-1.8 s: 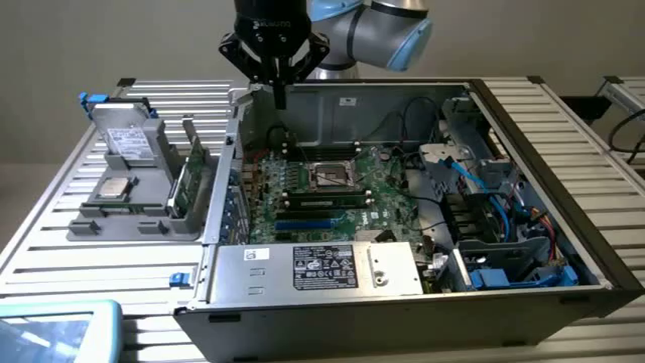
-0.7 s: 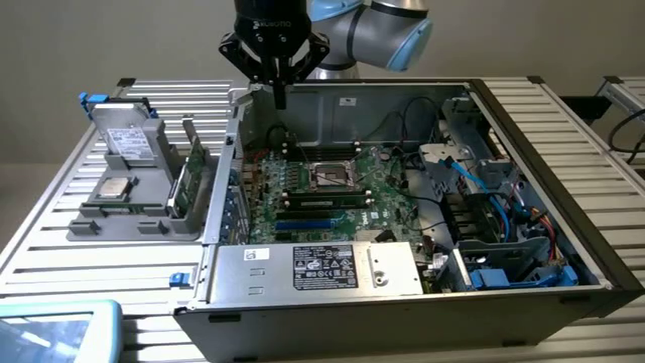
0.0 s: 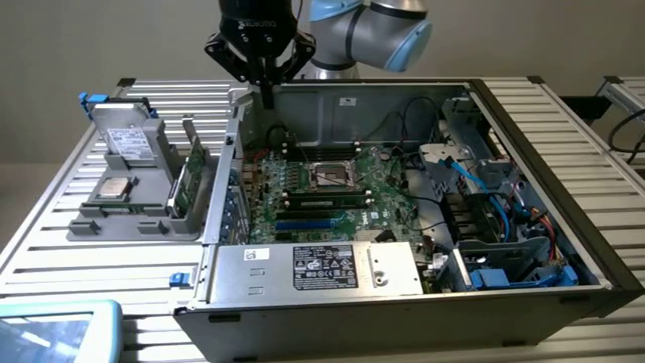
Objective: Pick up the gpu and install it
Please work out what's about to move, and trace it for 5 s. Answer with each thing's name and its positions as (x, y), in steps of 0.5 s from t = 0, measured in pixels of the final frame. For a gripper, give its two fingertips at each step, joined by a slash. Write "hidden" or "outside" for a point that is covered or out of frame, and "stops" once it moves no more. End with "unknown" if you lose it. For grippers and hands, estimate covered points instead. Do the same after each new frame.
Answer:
gripper: (269, 105)/(268, 105) (253, 105)/(252, 105) (236, 106)/(235, 106) (219, 106)/(218, 106) (203, 108)/(202, 108) (189, 109)/(189, 109) (178, 110)/(178, 110) (166, 112)/(165, 112) (157, 112)/(157, 112) (152, 112)/(151, 112) (147, 112)/(147, 112)

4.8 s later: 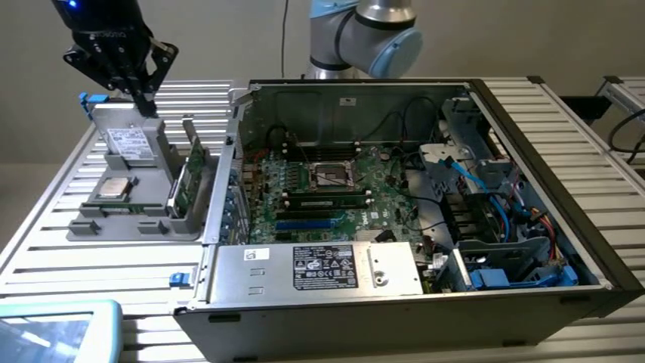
gripper: (149, 112)/(149, 112) (146, 112)/(146, 112) (146, 112)/(146, 112) (146, 112)/(146, 112) (146, 112)/(146, 112) (146, 112)/(145, 112) (154, 112)/(137, 111) (161, 113)/(133, 112) (162, 116)/(134, 116) (162, 121)/(135, 121) (164, 127)/(137, 126)

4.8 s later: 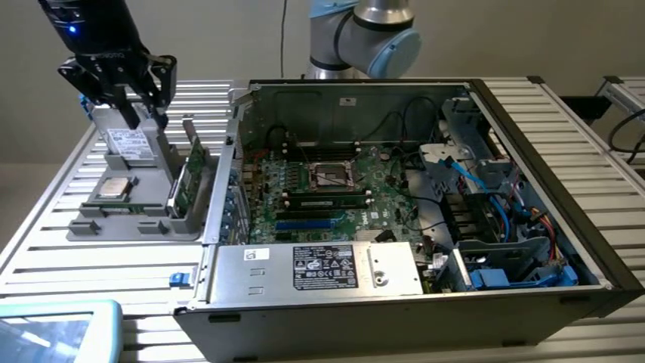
gripper: (163, 124)/(136, 124) (165, 130)/(139, 129) (167, 134)/(141, 134) (169, 136)/(143, 136) (171, 139)/(146, 138) (172, 144)/(148, 144) (174, 149)/(150, 148) (180, 153)/(156, 153) (181, 158)/(158, 157) (183, 163)/(159, 162) (184, 165)/(161, 164)

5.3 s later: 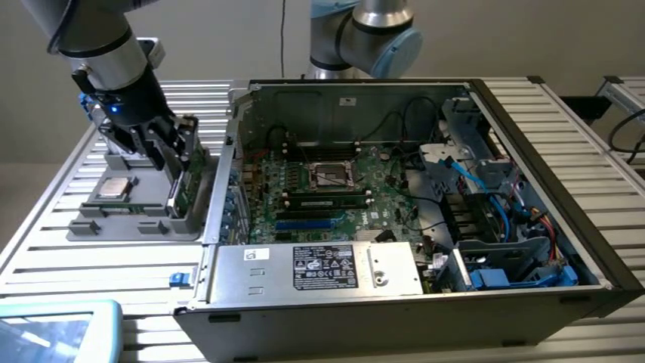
gripper: (185, 166)/(162, 165) (187, 169)/(163, 169) (190, 173)/(164, 172) (192, 177)/(165, 176) (193, 179)/(167, 178) stops

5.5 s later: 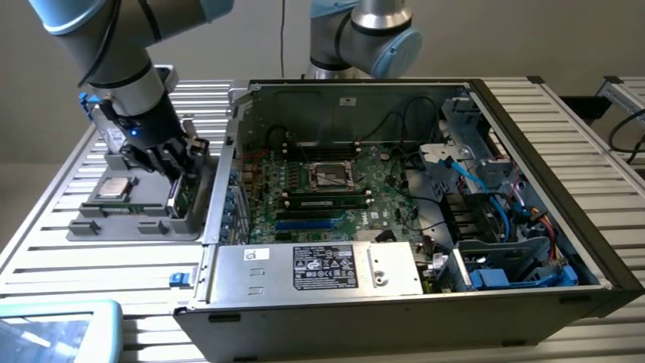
green graphics card: (187, 175) (186, 174) (184, 173) (182, 172) (178, 161) (174, 151) (169, 141) (168, 130) (168, 118) (168, 106) (167, 94)
gripper: (193, 183)/(177, 182) (191, 183)/(180, 182) (190, 182)/(180, 182) (187, 174)/(176, 174) (182, 164)/(171, 164) (177, 154)/(166, 154) (172, 143)/(161, 143) (168, 132)/(156, 132) (164, 120)/(152, 119) (163, 106)/(151, 106) (166, 92)/(153, 92)

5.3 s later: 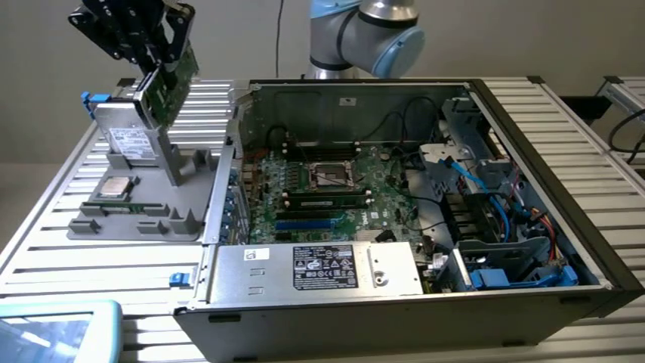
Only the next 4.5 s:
green graphics card: (167, 87) (179, 81) (190, 76) (205, 73) (223, 73) (240, 73) (257, 73) (275, 73) (293, 74) (310, 77)
gripper: (172, 83)/(158, 83) (183, 71)/(169, 71) (195, 69)/(181, 68) (212, 68)/(198, 68) (231, 68)/(217, 67) (249, 68)/(235, 67) (267, 68)/(253, 67) (285, 68)/(271, 67) (303, 69)/(289, 69) (318, 73)/(304, 73)

